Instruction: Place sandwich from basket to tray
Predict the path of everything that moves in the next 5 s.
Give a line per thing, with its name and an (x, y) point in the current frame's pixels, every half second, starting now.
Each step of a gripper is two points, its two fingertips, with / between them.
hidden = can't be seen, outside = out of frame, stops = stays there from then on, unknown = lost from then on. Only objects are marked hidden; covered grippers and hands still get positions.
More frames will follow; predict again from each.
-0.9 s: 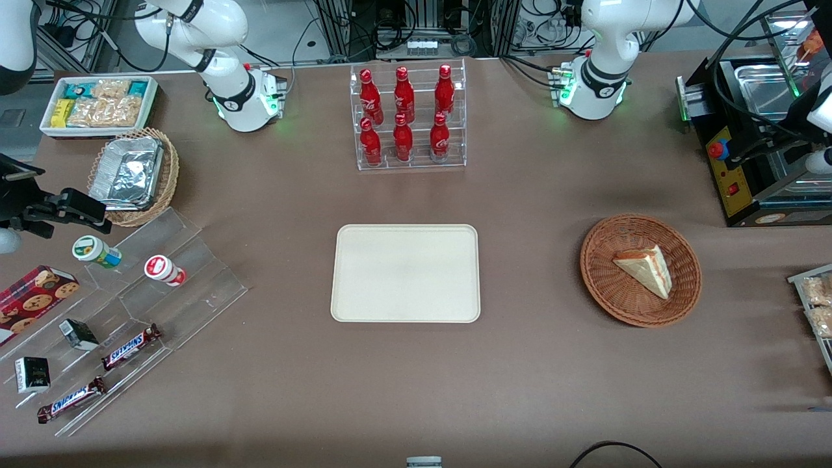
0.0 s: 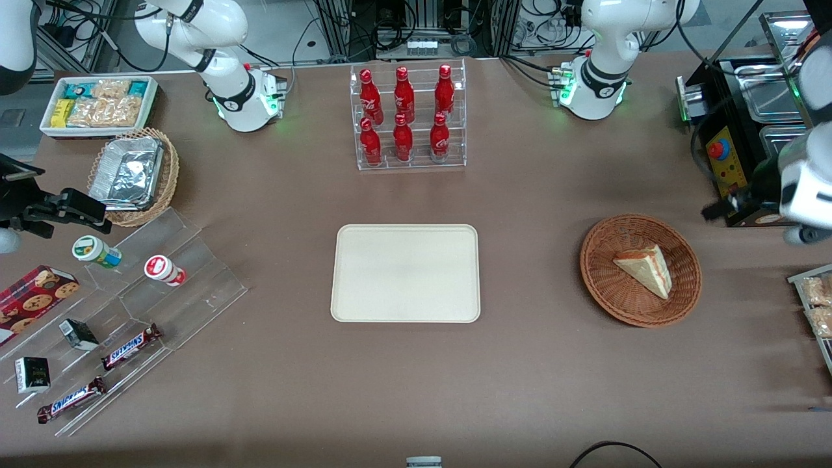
triangular sandwich: (647, 270) (647, 270) (647, 270) (647, 270) (647, 270) (636, 263) (617, 252) (550, 252) (491, 257) (451, 263) (438, 266)
gripper: (707, 212)/(749, 193) (688, 254)/(713, 227) (664, 268)/(683, 240) (655, 270)/(674, 243) (641, 273)/(660, 247) (641, 267)/(649, 255) (625, 245)/(631, 239) (550, 227)/(556, 224) (463, 234)/(469, 233) (439, 245)/(445, 245) (431, 253)/(450, 252)

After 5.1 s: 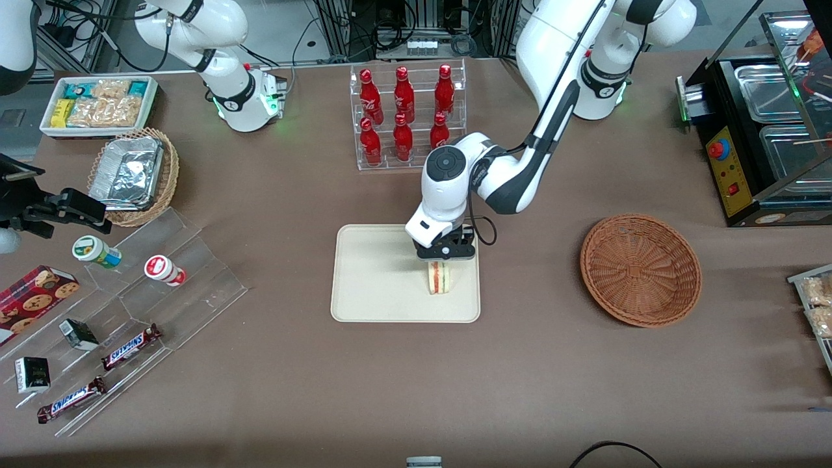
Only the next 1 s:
gripper: (430, 253)/(454, 252) (459, 230)/(499, 222) (552, 189)/(597, 174)

